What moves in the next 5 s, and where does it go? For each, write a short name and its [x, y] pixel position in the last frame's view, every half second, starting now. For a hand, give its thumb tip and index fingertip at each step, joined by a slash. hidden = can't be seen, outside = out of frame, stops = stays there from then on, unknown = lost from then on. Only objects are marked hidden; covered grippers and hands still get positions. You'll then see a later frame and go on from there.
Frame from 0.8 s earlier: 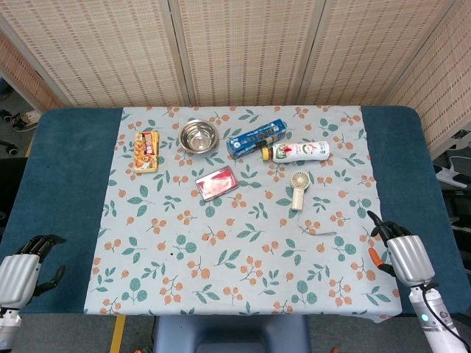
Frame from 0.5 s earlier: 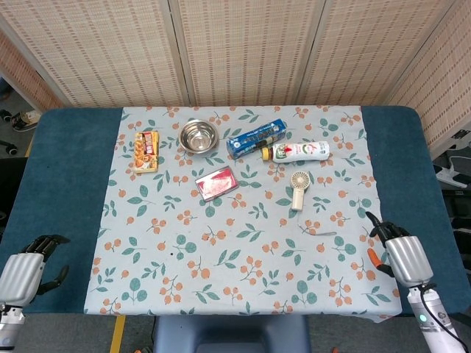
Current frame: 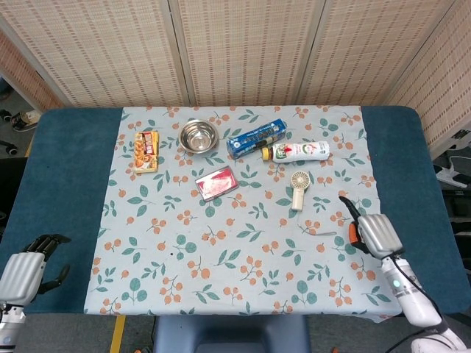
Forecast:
right robot hand: [352, 224]/[339, 196] [322, 212]/[310, 189] [321, 213]/[311, 193] [315, 213]/[305, 194] [310, 212]/[300, 192] [310, 209]/[301, 190] [310, 209]/[301, 190] [308, 210]/[300, 191] [308, 210]/[299, 191] [308, 211]/[300, 190] [312, 210]/[303, 188]

